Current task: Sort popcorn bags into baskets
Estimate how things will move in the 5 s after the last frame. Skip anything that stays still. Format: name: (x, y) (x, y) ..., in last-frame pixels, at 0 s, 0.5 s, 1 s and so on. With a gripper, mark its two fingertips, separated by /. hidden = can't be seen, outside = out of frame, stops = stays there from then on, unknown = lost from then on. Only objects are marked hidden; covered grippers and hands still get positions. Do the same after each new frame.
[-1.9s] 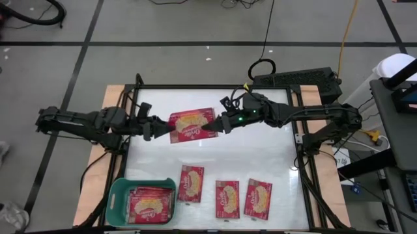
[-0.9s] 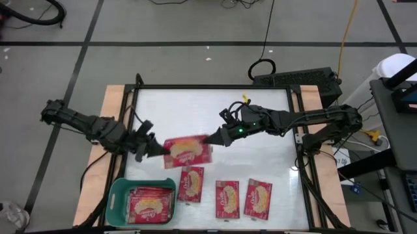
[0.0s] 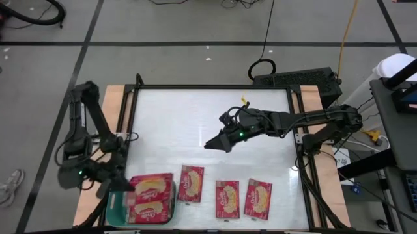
red popcorn bag: (150, 190) (145, 205) (144, 207) stops
red popcorn bag: (190, 184) (190, 184) (190, 184) (190, 184) (190, 184) (190, 184) (190, 184) (190, 184) (190, 184) (188, 186) (190, 174)
robot's left gripper: (136, 190)/(136, 190) (133, 205)/(133, 205) (130, 215)/(130, 215) (118, 210)/(119, 215) (127, 182)/(127, 186) (136, 158)/(137, 161) (148, 154)/(149, 156) (169, 153)/(171, 155) (175, 146)/(177, 148) (175, 141)/(178, 143) (172, 146)/(175, 149)
robot's right gripper: (205, 148)/(206, 145) (204, 142)/(206, 140) (203, 138)/(205, 136) (203, 138)/(205, 136) (204, 138)/(206, 136) (209, 139)/(213, 138) (195, 152)/(200, 151) (200, 171)/(206, 168) (199, 174)/(204, 170) (196, 170)/(196, 169) (195, 158)/(195, 158)

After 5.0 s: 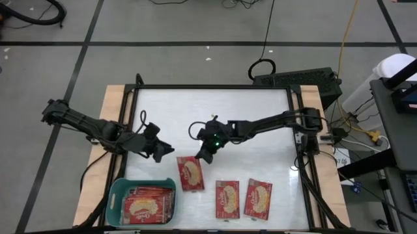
red popcorn bag: (190, 174) (192, 167) (194, 161) (196, 160) (195, 152) (189, 137) (185, 128) (186, 131) (191, 132) (193, 128) (194, 120)
robot's left gripper: (172, 146)/(175, 149) (171, 140)/(174, 148) (184, 143)/(186, 152) (188, 157)/(188, 158) (186, 153)/(186, 153) (176, 135)/(176, 136) (171, 130)/(171, 131) (172, 133)/(172, 134) (180, 135)/(180, 135) (181, 131)/(181, 132) (177, 119)/(178, 123)
robot's right gripper: (195, 158)/(195, 158) (198, 150)/(198, 150) (197, 148)/(197, 148) (197, 145)/(197, 145) (203, 139)/(204, 137) (213, 134)/(215, 130) (208, 132)/(209, 129) (208, 131)/(209, 128) (207, 131)/(207, 127) (209, 131)/(209, 131) (209, 124)/(209, 124)

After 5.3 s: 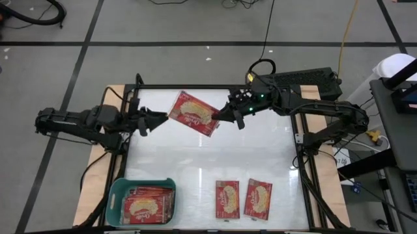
red popcorn bag: (195, 114) (196, 115) (197, 116) (198, 118) (199, 124) (200, 129) (181, 149) (157, 172) (153, 187) (155, 199) (153, 205)
robot's left gripper: (168, 114)/(169, 118) (187, 105)/(188, 109) (187, 103)/(188, 105) (181, 116)/(181, 119) (182, 122)/(182, 124) (182, 127)/(182, 127) (179, 143)/(179, 143) (160, 168)/(160, 168) (156, 196)/(156, 196) (155, 205)/(155, 205) (147, 212)/(147, 212)
robot's right gripper: (212, 118)/(212, 118) (211, 113)/(211, 113) (211, 111)/(211, 111) (214, 122)/(214, 122) (216, 130)/(216, 130) (217, 130)/(217, 130) (216, 124)/(215, 121) (219, 126)/(218, 122) stops

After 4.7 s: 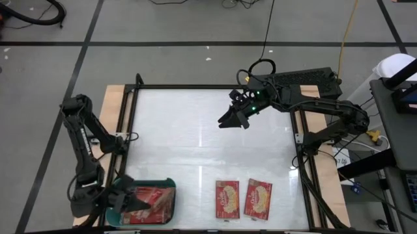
red popcorn bag: (155, 204) (152, 206) (149, 208) (146, 209) stops
robot's left gripper: (151, 208)/(151, 208) (145, 214)/(145, 214) (140, 212)/(140, 212) (128, 219)/(128, 220) (119, 201)/(121, 205) (137, 198)/(137, 201) (140, 190)/(140, 191) (152, 167)/(152, 167) (173, 171)/(173, 171) (183, 177)/(183, 177) (185, 173)/(185, 173)
robot's right gripper: (219, 126)/(218, 122) (219, 126)/(218, 122) (219, 126)/(218, 122) (218, 125)/(218, 122) (217, 122)/(217, 120) (217, 125)/(219, 122) (230, 152)/(234, 147) (237, 168)/(242, 162) (237, 177)/(236, 168) (235, 186)/(232, 176) (234, 187)/(231, 182)

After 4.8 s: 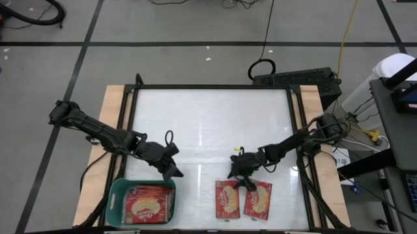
red popcorn bag: (227, 200) (225, 193) (223, 187) (221, 174) (221, 171) (218, 163) (211, 152) (204, 144) (199, 139) (200, 141) (203, 143)
robot's left gripper: (183, 176)/(183, 176) (190, 167)/(190, 167) (198, 152)/(198, 153) (208, 155)/(210, 158) (218, 158)/(219, 161) (218, 160)/(218, 160) (213, 150)/(213, 150) (198, 138)/(198, 138) (196, 135)/(196, 135) (196, 135)/(196, 135) (197, 131)/(197, 131)
robot's right gripper: (234, 189)/(230, 180) (230, 183)/(230, 183) (223, 171)/(223, 171) (223, 161)/(223, 161) (223, 159)/(223, 159) (221, 153)/(221, 153) (222, 136)/(222, 135) (223, 133)/(222, 131) (221, 136)/(219, 130) (212, 143)/(210, 137) (213, 147)/(213, 147)

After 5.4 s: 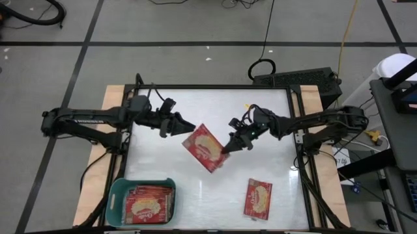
red popcorn bag: (206, 148) (222, 158) (220, 144) (217, 142) (216, 142) (218, 147) (220, 151) (216, 157) (208, 165) (187, 178) (164, 191)
robot's left gripper: (196, 128)/(195, 130) (193, 138)/(193, 141) (196, 143)/(199, 146) (197, 142)/(200, 144) (205, 139)/(207, 140) (206, 146)/(208, 147) (208, 144)/(209, 146) (208, 149)/(208, 150) (203, 159)/(203, 159) (176, 174)/(176, 174) (150, 189)/(150, 189)
robot's right gripper: (221, 153)/(221, 153) (237, 156)/(237, 156) (234, 143)/(234, 143) (232, 141)/(232, 141) (231, 143)/(231, 143) (232, 147)/(232, 147) (235, 153)/(235, 153) (234, 153)/(234, 153) (233, 151)/(232, 151) (232, 148)/(230, 147) (230, 147)/(229, 147)

